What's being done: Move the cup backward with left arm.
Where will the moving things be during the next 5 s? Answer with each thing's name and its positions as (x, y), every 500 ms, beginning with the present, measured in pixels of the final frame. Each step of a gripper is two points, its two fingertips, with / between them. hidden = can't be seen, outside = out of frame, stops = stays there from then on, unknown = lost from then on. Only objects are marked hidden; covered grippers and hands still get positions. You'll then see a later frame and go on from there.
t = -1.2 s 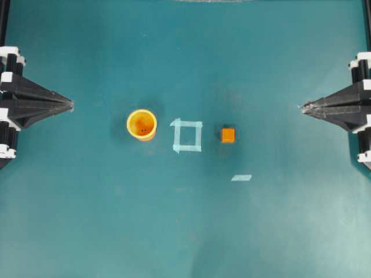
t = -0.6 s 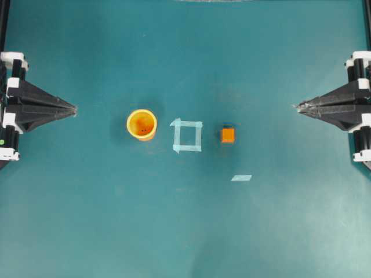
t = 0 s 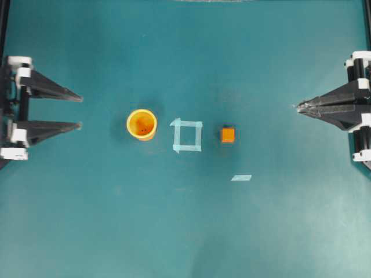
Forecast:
orange plastic cup: (142, 125) (142, 125) (142, 125) (142, 125) (142, 125) (146, 126) (149, 127) (152, 126) (152, 106) (149, 74) (145, 41)
robot's left gripper: (80, 93)/(78, 127) (118, 101)/(117, 141) (124, 98)/(125, 136) (123, 105)/(124, 140) (135, 111)/(135, 146) (147, 112)/(148, 147) (157, 112)/(157, 145) (159, 112)/(160, 141) (158, 101)/(160, 130) (152, 58)/(161, 85) (145, 26)/(158, 50)

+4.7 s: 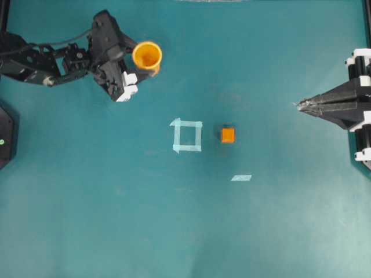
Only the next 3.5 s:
orange plastic cup: (147, 58) (143, 29) (140, 13) (139, 7) (139, 6) (137, 4) (135, 3) (134, 2)
robot's left gripper: (149, 45)/(160, 70) (143, 15)/(157, 39) outside/(154, 20) outside/(155, 18) outside/(155, 18) outside/(154, 17) outside/(151, 12) outside/(151, 14)

